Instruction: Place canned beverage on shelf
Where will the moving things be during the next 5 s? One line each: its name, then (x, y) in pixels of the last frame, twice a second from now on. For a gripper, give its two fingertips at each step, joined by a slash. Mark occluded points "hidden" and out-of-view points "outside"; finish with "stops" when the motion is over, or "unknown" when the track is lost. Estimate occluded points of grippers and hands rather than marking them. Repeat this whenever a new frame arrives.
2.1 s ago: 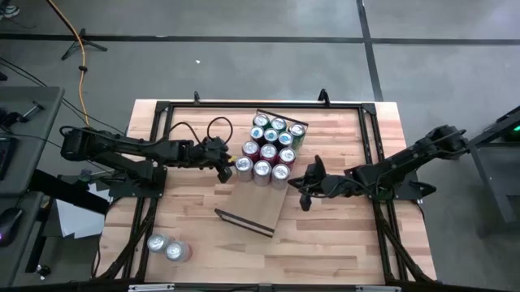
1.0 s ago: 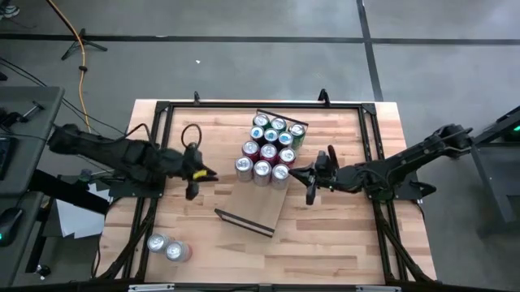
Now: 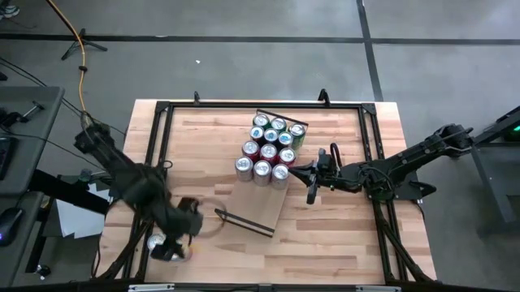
silver and pink can: (178, 251) (178, 251) (178, 251) (178, 251) (180, 245) (195, 213) (220, 183) (213, 187) (222, 177) (235, 177) (240, 184)
robot's left gripper: (195, 232)/(186, 250) (180, 240)/(173, 262) (180, 237)/(176, 259) (179, 235)/(176, 256) (183, 233)/(181, 245) (189, 192)/(188, 205) (215, 170)/(219, 179) (207, 188)/(199, 199) (213, 174)/(206, 183) (228, 166)/(226, 178) (237, 180)/(235, 191)

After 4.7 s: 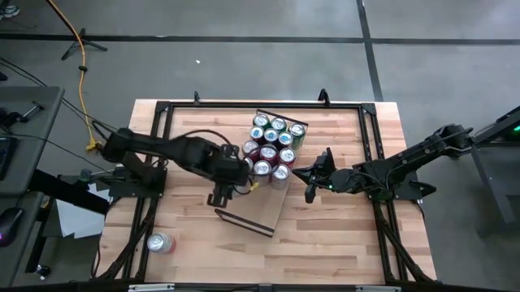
robot's left gripper: (235, 174)/(232, 185) (235, 178)/(235, 189) (237, 179)/(238, 189) (239, 179)/(240, 192) (244, 179)/(244, 192) (244, 179)/(243, 193) (243, 179)/(243, 193) (244, 176)/(244, 193) (250, 177)/(248, 198) (241, 176)/(243, 198) (228, 184)/(233, 189)

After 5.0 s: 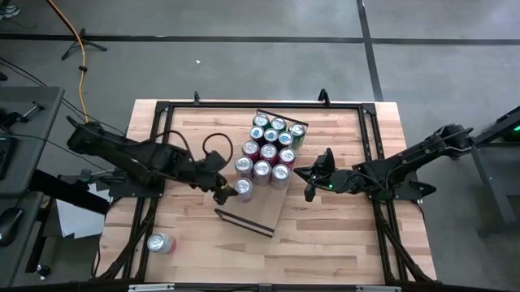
robot's left gripper: (228, 184)/(233, 189) (236, 200)/(236, 200) (239, 205)/(239, 205) (242, 194)/(242, 194) (237, 194)/(237, 194) (218, 155)/(218, 155) (230, 161)/(230, 161) (224, 147)/(224, 147) (237, 144)/(237, 144) (238, 141)/(238, 141) (238, 125)/(238, 125)

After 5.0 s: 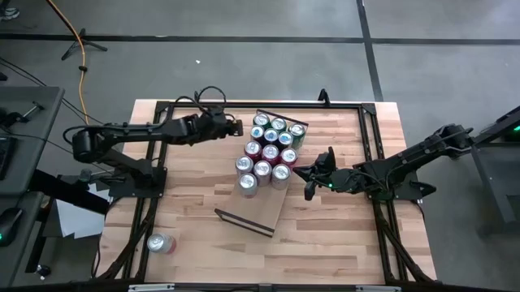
silver and pink can: (161, 243) (161, 243) (161, 243) (161, 243) (161, 243) (161, 243) (161, 243) (161, 243) (164, 240) (178, 221) (195, 201)
robot's left gripper: (238, 125)/(238, 125) (239, 150)/(239, 150) (230, 177)/(230, 179) (222, 170)/(218, 183) (215, 178)/(211, 194) (162, 228)/(166, 246) (153, 229)/(154, 248) (157, 232)/(158, 250) (158, 233)/(160, 247) (154, 238)/(153, 251) (189, 160)/(191, 170)
robot's right gripper: (293, 169)/(293, 169) (291, 166)/(291, 166) (289, 160)/(289, 160) (292, 154)/(292, 154) (292, 155)/(292, 155) (291, 163)/(291, 163) stops

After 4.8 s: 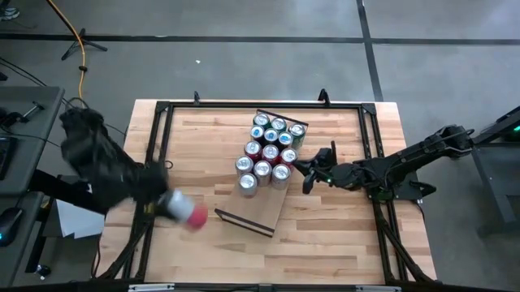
silver and pink can: (186, 210) (207, 188) (228, 165) (248, 145) (258, 136) (260, 136) (268, 136) (304, 164) (300, 223) (285, 196) (279, 196)
robot's left gripper: (177, 203)/(176, 215) (203, 156)/(205, 169) (228, 162)/(227, 176) (236, 142)/(244, 147) (243, 134)/(251, 136) (246, 135)/(254, 138) (246, 132)/(255, 137) (212, 113)/(221, 121) (223, 141)/(225, 147) stops
robot's right gripper: (292, 162)/(292, 162) (288, 161)/(288, 160) (269, 177)/(276, 153) (258, 166)/(267, 141) (251, 151)/(264, 128) (249, 143)/(261, 125) (256, 141)/(265, 126) (300, 161)/(310, 146) (295, 229)/(301, 214) (281, 204)/(285, 192) (279, 206)/(283, 192)

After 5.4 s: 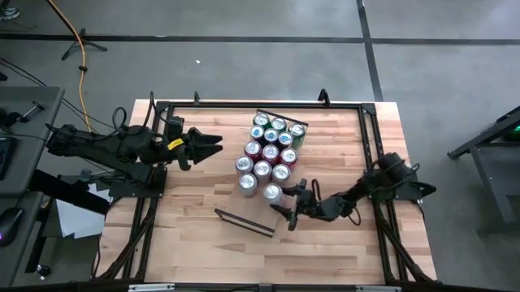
robot's left gripper: (223, 139)/(222, 145) (223, 139)/(222, 146) (223, 141)/(222, 148) (223, 141)/(221, 150) (218, 150)/(219, 159) (217, 174)/(216, 174) (216, 174)/(216, 175) (216, 174)/(216, 175) (217, 161)/(217, 161) (212, 151)/(212, 151) (205, 164)/(205, 164)
robot's right gripper: (272, 204)/(276, 191) (263, 208)/(268, 193) (264, 212)/(269, 194) (273, 211)/(280, 193) (292, 208)/(296, 201) (277, 220)/(277, 220) (265, 210)/(265, 210) (262, 201)/(262, 201) (278, 194)/(278, 194) (297, 173)/(297, 173) (297, 171)/(297, 171)

